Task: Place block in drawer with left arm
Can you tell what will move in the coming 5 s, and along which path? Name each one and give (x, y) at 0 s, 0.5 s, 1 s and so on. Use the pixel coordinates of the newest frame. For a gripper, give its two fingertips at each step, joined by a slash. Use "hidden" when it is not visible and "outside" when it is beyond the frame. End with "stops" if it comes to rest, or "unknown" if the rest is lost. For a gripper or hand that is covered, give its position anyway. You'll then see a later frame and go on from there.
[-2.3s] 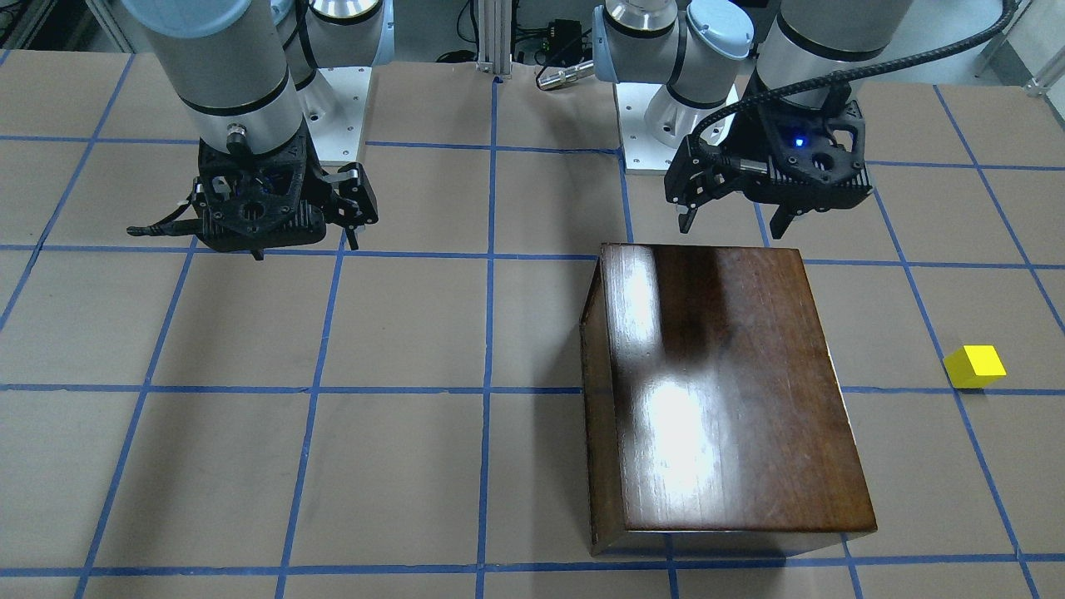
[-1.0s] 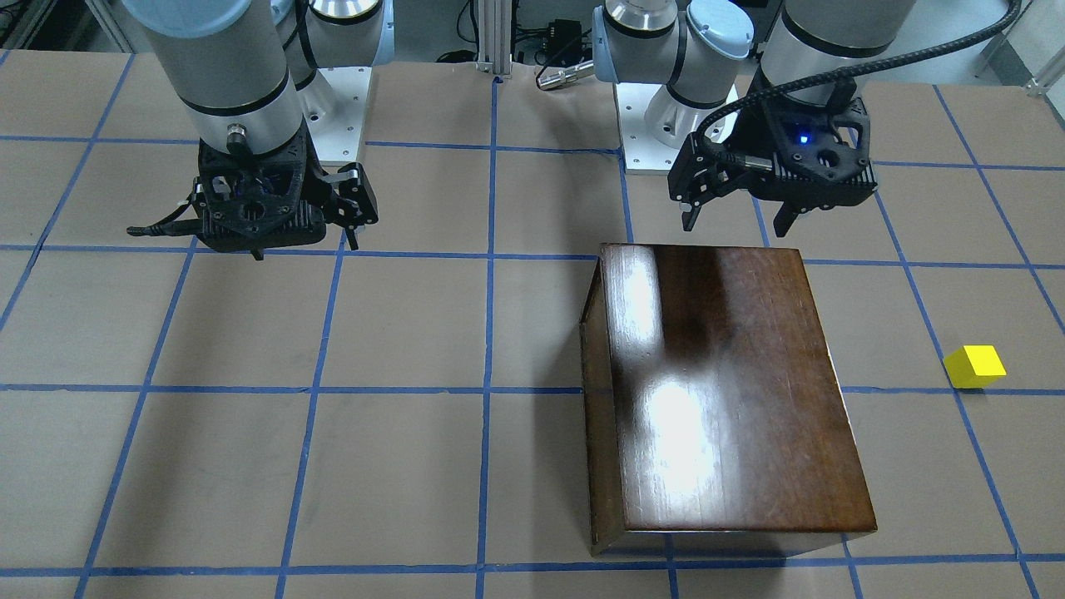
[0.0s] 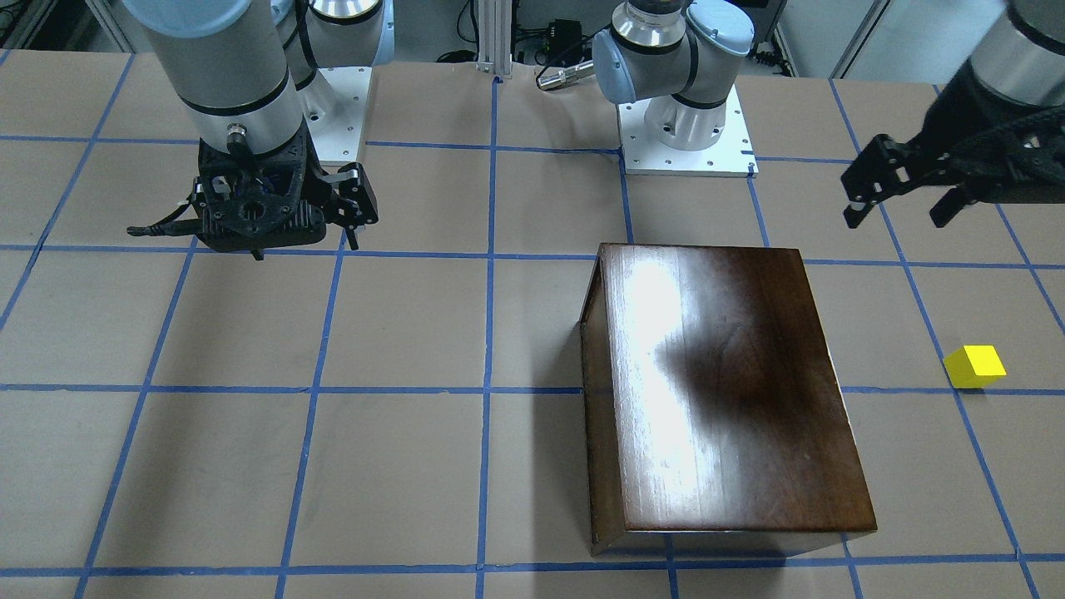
light wooden drawer with dark front: hidden hidden hidden hidden hidden hidden hidden (740, 394) (757, 394) (785, 394) (811, 394)
robot's left gripper: (948, 222)/(870, 223) (1032, 234)/(961, 232) (1015, 279)/(957, 270) (947, 342)/(904, 328) (902, 371)/(861, 357) (876, 393)/(833, 378) (866, 404)/(824, 390) (864, 409)/(823, 396) (884, 410)/(843, 398) (917, 403)/(878, 394) (946, 393)/(910, 385)

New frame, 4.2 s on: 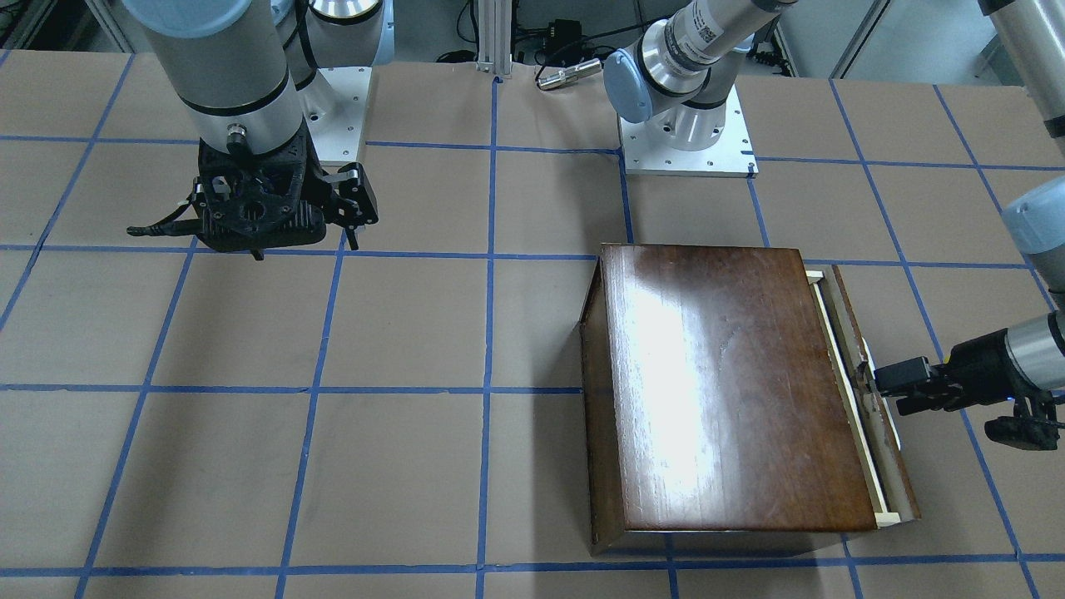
light wooden drawer with dark front: (767, 394) (794, 394) (820, 394) (844, 394) stops
robot's left gripper: (895, 408)/(855, 396) (926, 400)/(889, 392) (954, 389)/(919, 381) (976, 381)/(938, 373) (1027, 340)/(980, 331) (1031, 253)/(973, 242) (973, 213)/(904, 209) (844, 230)/(767, 232) (792, 231)/(711, 232) (825, 228)/(742, 230) (934, 228)/(851, 224)

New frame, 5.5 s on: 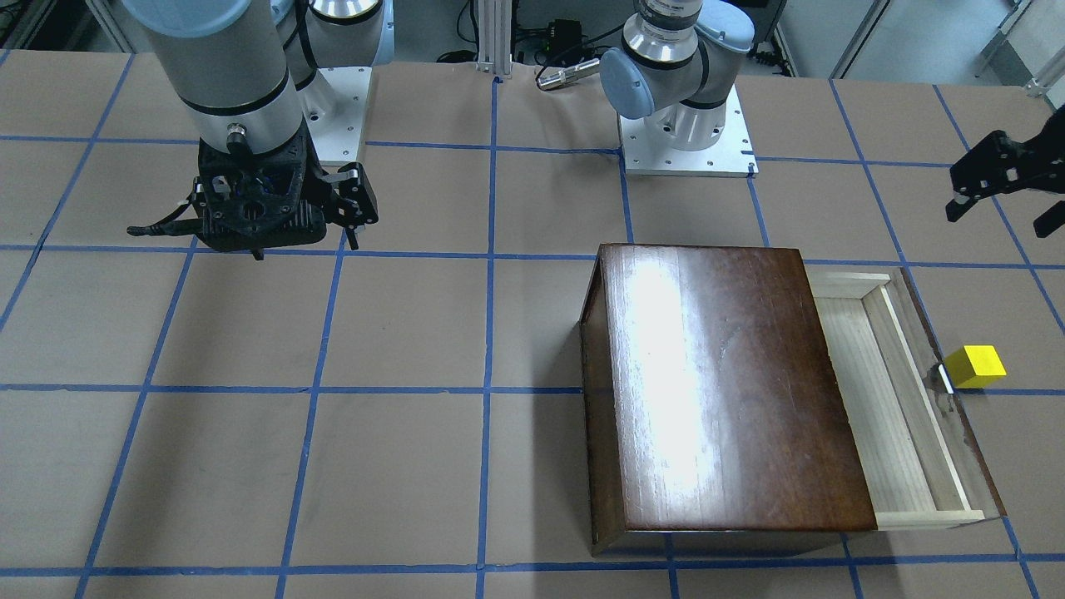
robot's left gripper: (1029, 231)/(948, 217) (1062, 259)/(989, 225) (1061, 314)/(1004, 266) (1031, 354)/(994, 302) (1007, 377)/(981, 325) (988, 389)/(967, 337) (978, 395)/(958, 344) (974, 396)/(956, 347) (966, 388)/(956, 359) (971, 388)/(960, 359) (1008, 373)/(994, 342)

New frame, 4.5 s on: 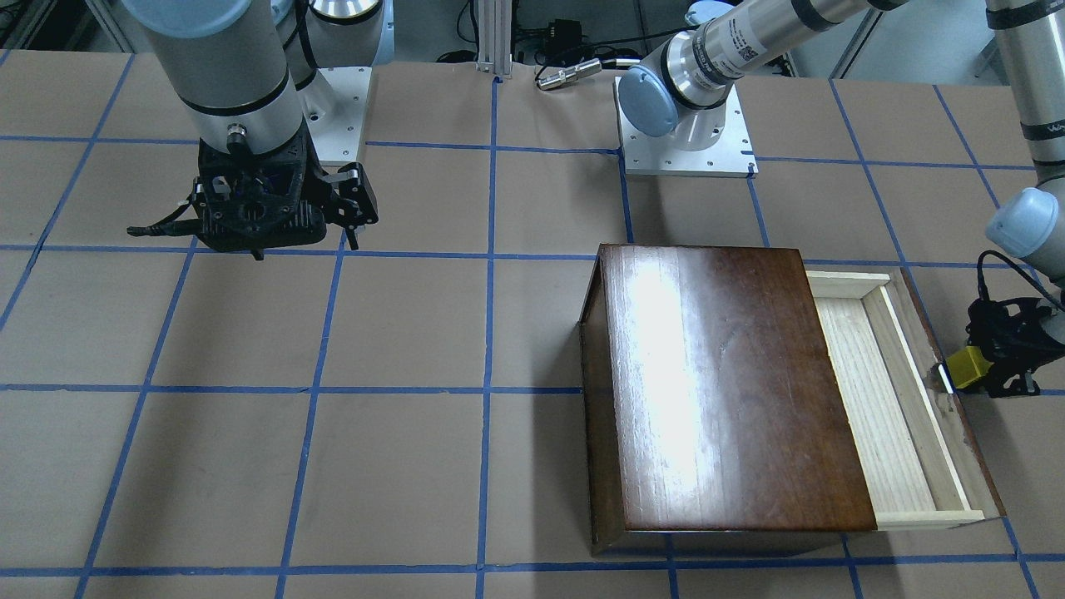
yellow block: (970, 366) (978, 362) (985, 358) (985, 356) (929, 367) (874, 379) stops
robot's left gripper: (969, 388)/(959, 359) (1004, 375)/(990, 345) (1045, 357)/(1023, 323) (983, 389)/(962, 351) (891, 405)/(877, 366) (860, 398)/(848, 360) (893, 381)/(867, 315) (900, 284)/(860, 221) (894, 248)/(828, 197) (811, 254)/(731, 226) (776, 243)/(694, 241)

